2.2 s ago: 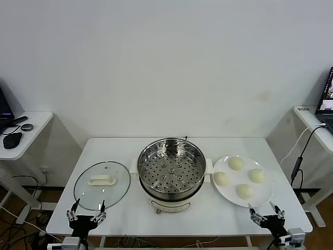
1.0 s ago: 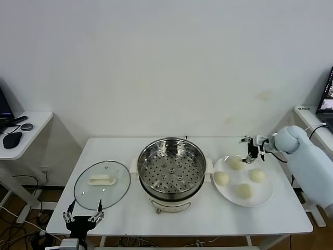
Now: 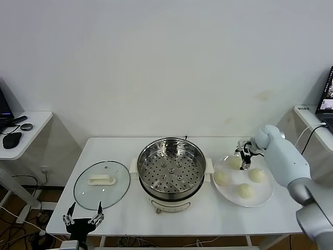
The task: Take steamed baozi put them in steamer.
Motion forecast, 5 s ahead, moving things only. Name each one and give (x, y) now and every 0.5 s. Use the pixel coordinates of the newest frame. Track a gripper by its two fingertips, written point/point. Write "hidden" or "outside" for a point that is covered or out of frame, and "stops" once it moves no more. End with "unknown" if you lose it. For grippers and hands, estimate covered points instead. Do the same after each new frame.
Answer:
white baozi: (236, 163) (236, 163) (236, 162) (236, 154) (221, 134) (189, 127) (173, 135) (167, 147) (169, 152) stops
robot's left gripper: (75, 202)/(100, 202) (75, 201)/(100, 201) (76, 202)/(101, 201) (78, 201)/(103, 200) (79, 198)/(103, 197) (75, 195)/(101, 193) (76, 194)/(101, 193) (74, 196)/(100, 194) (75, 196)/(101, 194) stops
robot's right gripper: (235, 154)/(238, 170) (235, 155)/(238, 170) (236, 158)/(238, 168) (237, 152)/(239, 161) (219, 127)/(222, 136) (180, 120)/(188, 130) (164, 136)/(175, 140) (162, 147)/(173, 150) (164, 152)/(175, 154) (161, 149)/(179, 154) (176, 126)/(193, 138)

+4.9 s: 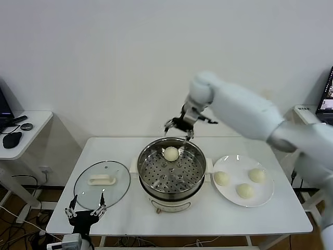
white baozi: (221, 179) (221, 179) (221, 179) (221, 179) (221, 179) (221, 179) (224, 173) (226, 168) (209, 147) (182, 148) (157, 160)
robot's left gripper: (77, 195)/(102, 193) (80, 193)/(105, 192) (80, 197)/(105, 195) (80, 199)/(104, 197) (81, 200)/(105, 199) (81, 200)/(105, 199) (81, 200)/(105, 198) (84, 196)/(107, 195) (82, 193)/(106, 192) (82, 189)/(107, 189) (83, 187)/(108, 187)
robot's right gripper: (168, 133)/(186, 142) (214, 132)/(224, 150) (231, 160)/(237, 178) (224, 168)/(228, 185) (220, 170)/(224, 186) (220, 171)/(223, 187) (220, 175)/(222, 183) (226, 164)/(227, 172) (208, 139)/(211, 147) (174, 145)/(176, 154) (155, 159)/(156, 167)

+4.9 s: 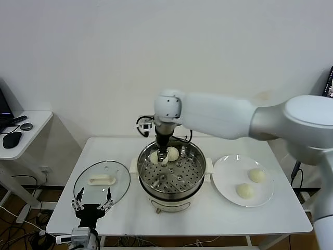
white baozi: (159, 158) (152, 167) (151, 170) stops
white baozi: (245, 191) (245, 191) (245, 191) (245, 191) (245, 191) (245, 191) (245, 191) (245, 190) (234, 180) (214, 164) (195, 148)
robot's left gripper: (83, 188)/(108, 188) (84, 186)/(109, 186) (85, 186)/(110, 186) (84, 188)/(109, 188) (84, 195)/(108, 194) (84, 197)/(108, 196) (85, 198)/(109, 196) (86, 198)/(109, 197) (87, 197)/(110, 196) (86, 193)/(109, 192) (85, 191)/(109, 189)
robot's right gripper: (157, 156)/(158, 165) (151, 162)/(152, 176) (156, 152)/(158, 170) (209, 141)/(215, 160) (241, 166)/(246, 184) (246, 180)/(252, 197) (242, 181)/(249, 199) (241, 183)/(247, 199) (244, 185)/(246, 193) (235, 164)/(237, 171) (198, 137)/(203, 144)

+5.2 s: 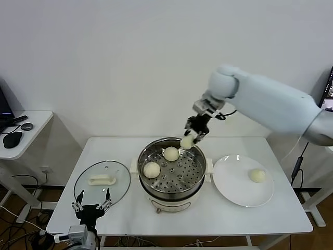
white baozi: (187, 142) (170, 161) (171, 178) (170, 183) stops
robot's left gripper: (84, 190)/(108, 188) (83, 190)/(108, 188) (84, 189)/(108, 187) (84, 189)/(109, 187) (86, 189)/(110, 187) (84, 190)/(108, 189) (80, 194)/(105, 192) (79, 195)/(104, 194) (81, 196)/(105, 195) stops
robot's right gripper: (183, 142)/(190, 148) (166, 164)/(175, 165) (166, 180)/(175, 180) (163, 187)/(176, 185) (161, 178)/(183, 178) (196, 136)/(209, 154) (242, 146)/(245, 164) (251, 159)/(255, 176) (252, 167)/(258, 183) stops

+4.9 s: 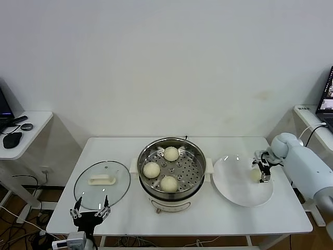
white baozi: (257, 176) (258, 174) (255, 166) (217, 137) (186, 143) (186, 152) (186, 161) (187, 166) stops
robot's left gripper: (81, 197)/(106, 195) (82, 196)/(107, 195) (83, 193)/(108, 191) (85, 190)/(109, 189) (82, 190)/(107, 189) (82, 189)/(106, 188) (83, 188)/(108, 187) (84, 189)/(109, 187) (77, 187)/(103, 184) (66, 184)/(93, 179) (64, 170)/(91, 173)
robot's right gripper: (252, 167)/(258, 183) (255, 170)/(259, 181) (251, 161)/(254, 172) (214, 132)/(217, 143) (185, 139)/(188, 151) (183, 154)/(186, 165) (186, 159)/(189, 170) (185, 156)/(189, 172) (182, 127)/(182, 145) (208, 92)/(193, 104) (267, 129)/(248, 127)

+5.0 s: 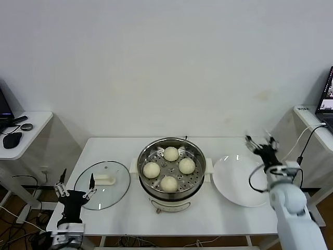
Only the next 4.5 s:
robot's left gripper: (64, 170)/(91, 173) (90, 169)/(98, 181) (86, 169)/(91, 181) (88, 169)/(93, 181) (91, 168)/(96, 180) (92, 165)/(97, 177) (92, 161)/(97, 172) (93, 161)/(97, 172) (95, 165)/(97, 170) (90, 165)/(91, 167)
robot's right gripper: (267, 129)/(248, 127) (296, 163)/(275, 157) (300, 176)/(279, 168) (301, 180)/(280, 172) (302, 183)/(281, 174) (302, 186)/(280, 177) stops

